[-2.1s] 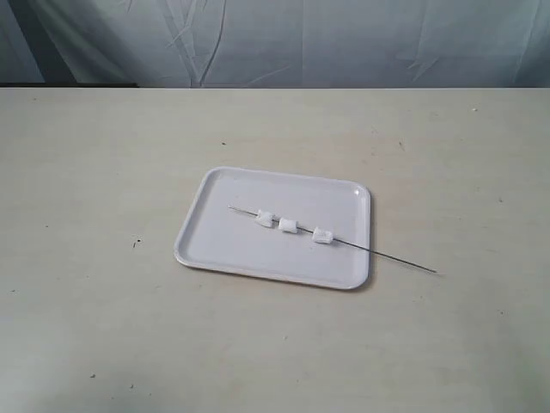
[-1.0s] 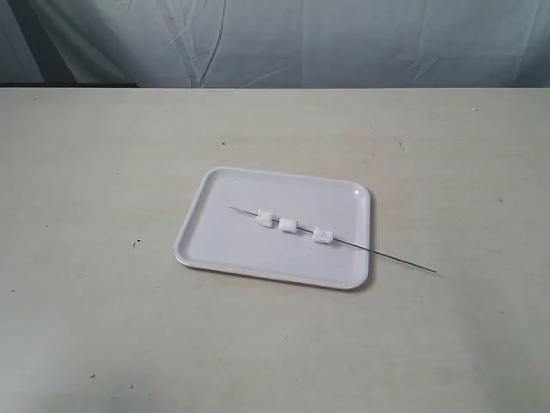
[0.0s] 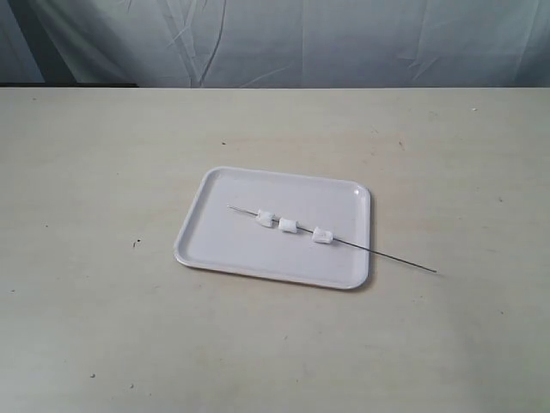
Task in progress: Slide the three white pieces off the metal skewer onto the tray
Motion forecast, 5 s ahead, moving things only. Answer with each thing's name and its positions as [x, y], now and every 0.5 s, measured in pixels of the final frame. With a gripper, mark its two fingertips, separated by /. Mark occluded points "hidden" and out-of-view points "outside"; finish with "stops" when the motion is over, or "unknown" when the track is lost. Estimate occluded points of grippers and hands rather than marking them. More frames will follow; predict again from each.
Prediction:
metal skewer: [333, 239] [333, 239] [333, 239] [333, 239] [333, 239] [333, 239] [333, 239] [333, 239] [332, 239] [336, 239] [355, 234]
white marshmallow piece: [265, 219] [265, 219] [265, 219] [265, 219] [265, 219] [265, 219] [265, 219] [265, 219] [265, 219] [269, 217] [290, 206]
white marshmallow piece: [288, 225] [288, 225] [288, 225] [288, 225] [288, 225] [288, 225] [288, 225] [288, 225] [288, 225] [292, 224] [311, 215]
white marshmallow piece: [322, 236] [322, 236] [322, 236] [322, 236] [322, 236] [322, 236] [322, 236] [322, 236] [322, 236] [326, 235] [344, 228]
robot's left gripper: outside outside outside [35, 274]/[35, 274] [109, 237]/[127, 241] [120, 218]/[135, 220] [121, 217]/[136, 219] [126, 220]/[140, 222] [126, 221]/[140, 222] [126, 221]/[140, 222] [131, 211]/[145, 210]
robot's right gripper: outside [528, 80]/[528, 80] [478, 127]/[478, 127] [434, 182]/[435, 182] [371, 228]/[387, 212] [415, 202]/[442, 195] [455, 235]/[487, 234] [404, 257]/[417, 232] [394, 287]/[402, 263] [383, 274]/[385, 270] [405, 261]/[405, 260]

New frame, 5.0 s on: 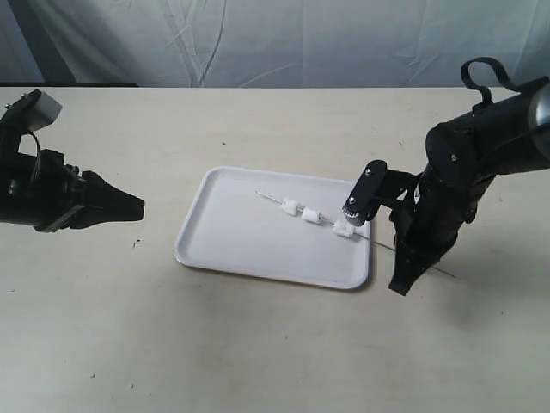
metal skewer: [355, 234] [365, 156] [371, 154] [364, 151] [304, 162] [289, 209] [269, 218] [263, 226] [260, 232] [260, 240] [260, 240]
white marshmallow piece: [290, 206] [311, 102] [344, 81] [343, 76] [277, 80] [257, 121] [233, 130] [227, 137] [222, 143] [219, 152] [219, 152]
white marshmallow piece: [311, 215] [329, 120] [352, 105] [350, 101] [286, 107] [268, 149] [246, 159] [238, 165] [233, 170] [232, 179] [232, 179]
white marshmallow piece: [344, 228] [356, 146] [366, 142] [361, 138] [300, 148] [283, 191] [262, 202] [255, 208] [253, 213] [252, 222] [252, 222]
robot's left gripper: [131, 211]/[145, 210] [153, 191]/[165, 185] [165, 175]/[174, 167] [212, 186]/[221, 177] [223, 188]/[233, 175] [217, 173]/[230, 161] [223, 160]/[237, 145] [222, 157]/[237, 142] [224, 154]/[234, 144] stops
robot's right gripper: [405, 261]/[405, 260] [400, 185]/[402, 184] [387, 218]/[388, 218] [375, 215]/[377, 215] [312, 228]/[313, 228] [295, 282]/[296, 282] [286, 289]/[288, 289] [279, 299]/[280, 299] [275, 305]/[276, 305] [278, 314]/[279, 313] [278, 314]/[279, 314]

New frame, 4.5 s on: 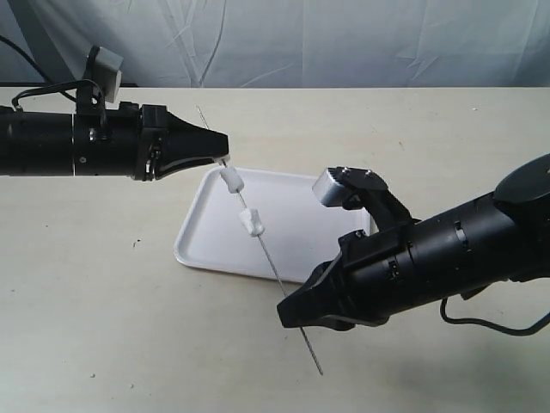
metal skewer: [260, 240] [260, 240] [260, 241] [278, 258] [327, 247] [309, 197] [279, 204] [264, 214] [261, 215] [259, 217] [261, 229]
white marshmallow piece: [219, 152] [219, 152] [219, 152] [221, 138] [242, 221] stops
white marshmallow piece: [232, 179] [232, 179] [232, 180] [248, 194] [297, 193] [294, 145] [267, 152] [251, 161] [247, 163] [244, 164] [239, 164]
white marshmallow piece: [252, 222] [252, 222] [252, 222] [269, 237] [317, 229] [306, 183] [276, 189] [261, 198] [257, 198] [255, 201] [255, 211]
robot's left gripper: [225, 153]/[233, 145] [225, 153]/[233, 145] [226, 151]/[231, 147] [227, 132]/[232, 127] [224, 168]/[245, 152] [249, 178]/[266, 160] [246, 175]/[264, 158] [246, 174]/[261, 159] [250, 172]/[261, 162] stops
robot's right gripper: [278, 314]/[279, 313] [278, 314]/[279, 314] [279, 315]/[280, 314] [297, 336]/[298, 335] [350, 314]/[351, 313] [322, 267]/[323, 267] [287, 271]/[288, 271] [266, 278]/[268, 278] stops

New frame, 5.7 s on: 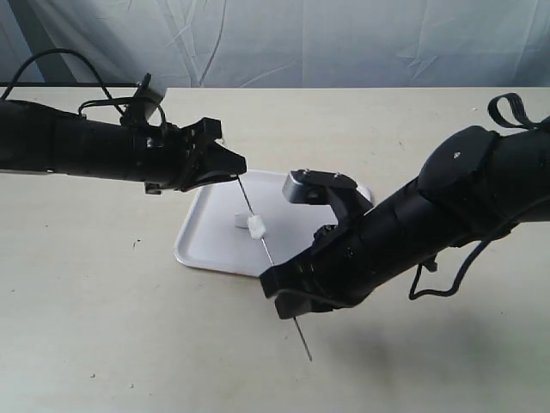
metal skewer: [265, 245] [283, 226] [302, 207] [291, 191] [267, 180] [269, 177] [264, 173] stops
white marshmallow piece: [233, 165] [252, 176] [270, 187] [278, 191] stops
white marshmallow piece: [256, 226] [277, 210] [298, 194] [289, 182] [266, 176] [268, 174] [263, 172] stops
robot's left gripper: [238, 172]/[248, 165] [228, 158]/[238, 151] [253, 190]/[272, 174] [266, 179]/[283, 161] [264, 176]/[280, 158] [264, 174]/[279, 159] [264, 176]/[279, 162] [265, 175]/[277, 165] stops
robot's right gripper: [276, 313]/[278, 313] [361, 355]/[362, 354] [327, 272]/[329, 271] [290, 252]/[291, 252] [270, 252]/[272, 252] [273, 245]/[274, 244] [268, 242]/[269, 242] stops

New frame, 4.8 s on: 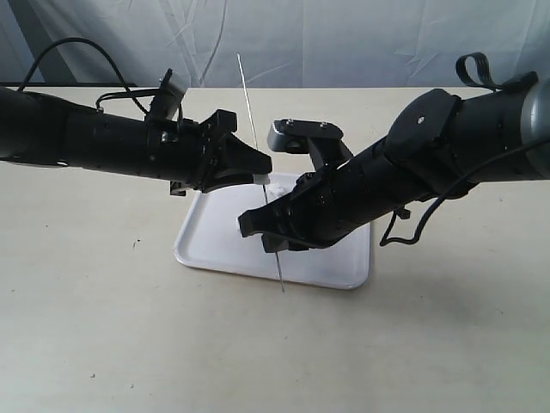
metal skewer: [261, 173] [261, 173] [274, 225] [271, 182] [270, 182] [278, 179] [273, 169] [267, 159] [258, 155] [260, 158] [264, 199]
white marshmallow piece: [260, 174] [261, 174] [267, 208] [272, 186] [272, 187] [279, 182] [275, 177] [270, 171] [261, 169] hidden [253, 173]
robot's left gripper: [266, 176]/[276, 166] [268, 173]/[275, 167] [255, 167]/[266, 158] [278, 175]/[288, 166] [273, 178]/[290, 164] [261, 178]/[280, 166] [261, 179]/[280, 166] [268, 177]/[285, 162] [267, 176]/[282, 163] [269, 174]/[277, 167] [252, 175]/[261, 169]
robot's right gripper: [264, 242]/[266, 242] [263, 246]/[264, 246] [283, 287]/[284, 286] [270, 241]/[271, 241] [280, 236]/[281, 235] [288, 231]/[289, 231] [279, 224]/[280, 224] [273, 216]/[274, 216] [264, 213]/[265, 213] [262, 220]/[264, 220] [274, 259]/[276, 259]

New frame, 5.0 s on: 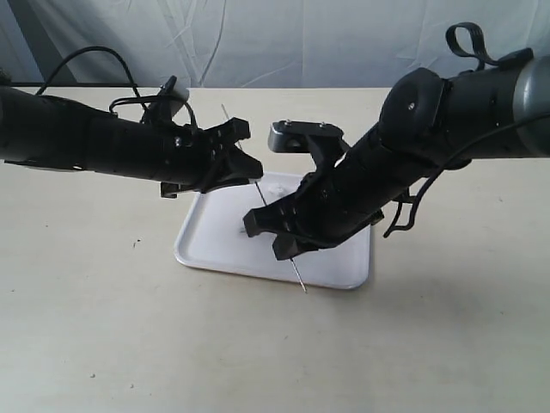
metal skewer: [264, 199] [316, 217] [271, 222] [305, 228] [309, 228] [303, 227] [301, 227] [306, 225] [304, 225] stops
white marshmallow piece: [253, 173] [256, 162] [232, 155] [262, 156] [258, 156] [248, 155] [253, 155] [260, 156] stops
robot's left gripper: [252, 175]/[261, 169] [255, 164]/[264, 157] [230, 157]/[238, 150] [272, 159]/[278, 150] [263, 160]/[270, 151] [251, 159]/[258, 150] [259, 159]/[266, 150] [269, 159]/[276, 150] [264, 159]/[271, 150] stops
robot's right gripper: [274, 259]/[276, 259] [383, 291]/[384, 291] [495, 295]/[495, 295] [328, 257]/[364, 245] [323, 307]/[323, 307] [359, 321]/[359, 321] [324, 300]/[350, 287] [320, 299]/[339, 290] [339, 325]/[339, 325] [320, 315]/[344, 302] [329, 309]/[330, 309]

